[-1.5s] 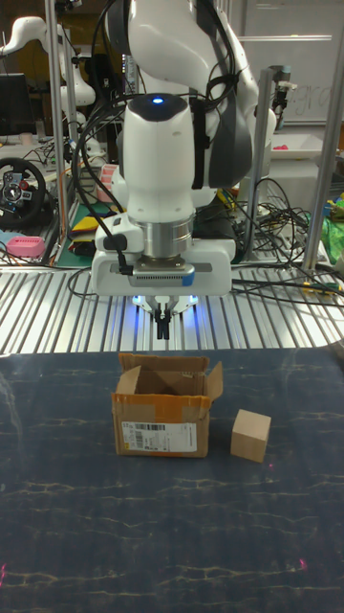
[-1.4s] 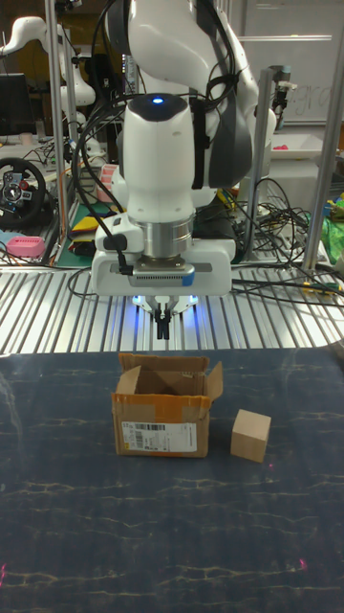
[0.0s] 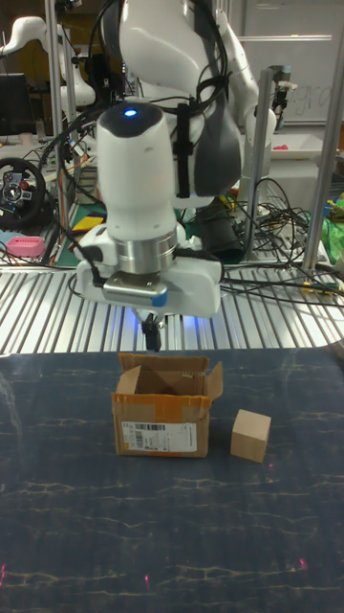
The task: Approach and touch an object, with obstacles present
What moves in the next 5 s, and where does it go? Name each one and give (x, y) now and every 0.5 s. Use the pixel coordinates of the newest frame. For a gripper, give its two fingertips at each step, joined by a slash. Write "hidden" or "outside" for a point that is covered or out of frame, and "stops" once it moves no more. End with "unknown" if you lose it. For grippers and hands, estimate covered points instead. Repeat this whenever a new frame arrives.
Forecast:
robot gripper with black fingertips: (150, 348)/(157, 350) (141, 356)/(147, 358) (131, 364)/(138, 365) (134, 365)/(141, 366) (157, 356)/(163, 357) (180, 347)/(186, 348) (200, 340)/(207, 341) (229, 333)/(236, 334) (259, 325)/(265, 327) (267, 329)/(273, 331) (269, 334)/(274, 336)

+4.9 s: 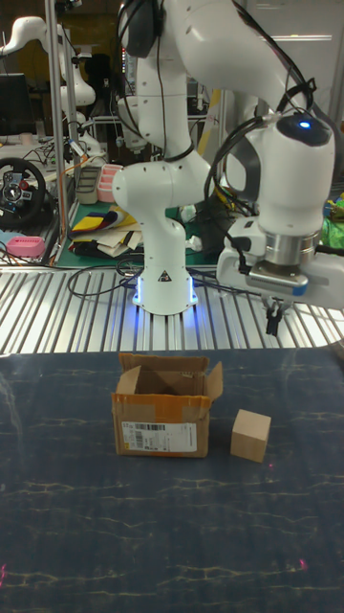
robot gripper with black fingertips: (269, 333)/(275, 335) (268, 338)/(274, 339) (267, 342)/(273, 343) (266, 346)/(272, 347) (266, 359)/(272, 360) (266, 371)/(271, 373) (264, 383)/(270, 386) (263, 395)/(268, 397) (261, 407)/(267, 409) (260, 411)/(266, 414) (260, 415)/(265, 418)

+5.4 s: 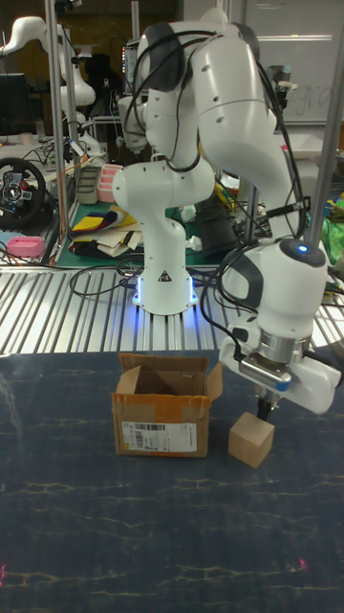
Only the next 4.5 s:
robot gripper with black fingertips: (259, 419)/(264, 421) (258, 419)/(264, 422) (259, 412)/(264, 415) (260, 400)/(265, 403) (256, 384)/(262, 386) (249, 371)/(255, 373) (240, 363)/(246, 365) (228, 360)/(235, 362) (214, 363)/(221, 364) (203, 365)/(210, 366)

